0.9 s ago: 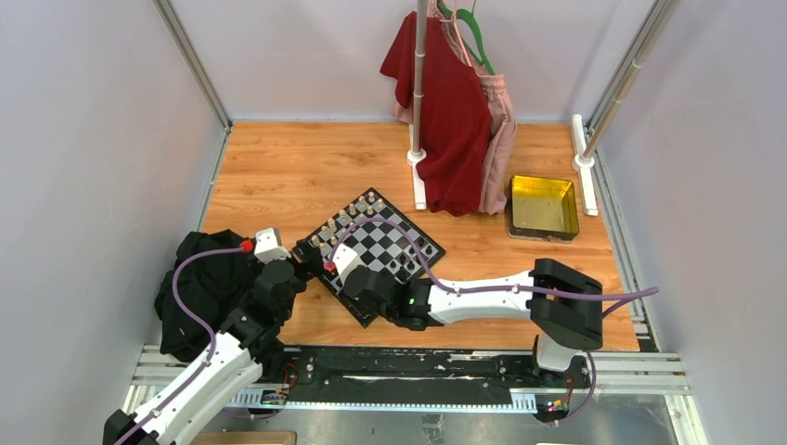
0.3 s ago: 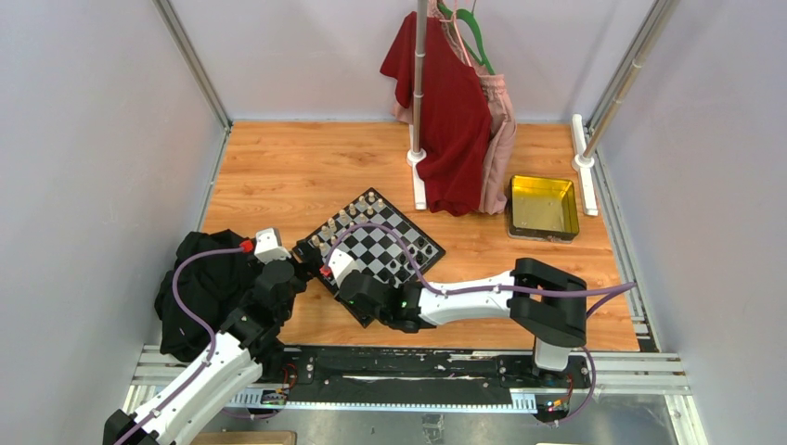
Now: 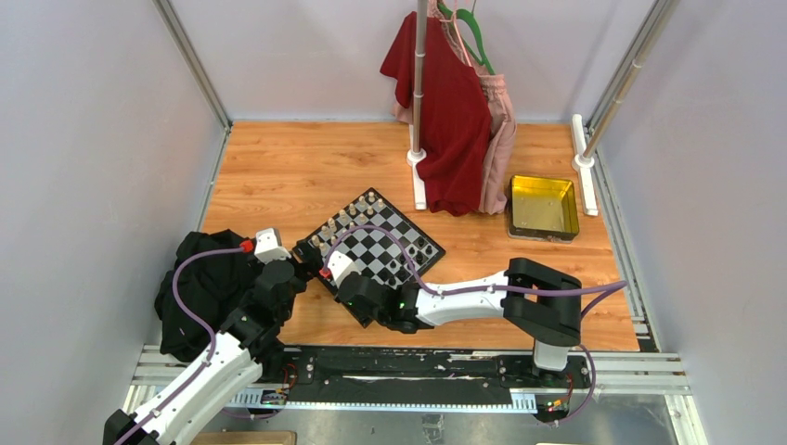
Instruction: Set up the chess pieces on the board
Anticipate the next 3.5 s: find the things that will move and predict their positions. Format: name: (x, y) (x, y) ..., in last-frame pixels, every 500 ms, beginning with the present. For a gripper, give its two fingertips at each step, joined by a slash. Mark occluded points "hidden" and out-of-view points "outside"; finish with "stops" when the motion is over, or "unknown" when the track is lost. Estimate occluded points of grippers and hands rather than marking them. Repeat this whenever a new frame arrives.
robot's right gripper: (348, 296)/(348, 296) (351, 295)/(351, 295) (353, 294)/(353, 293) (350, 297)/(356, 291) (347, 294)/(353, 288) (381, 251)/(388, 246) (532, 208)/(546, 210) (521, 216)/(545, 221)

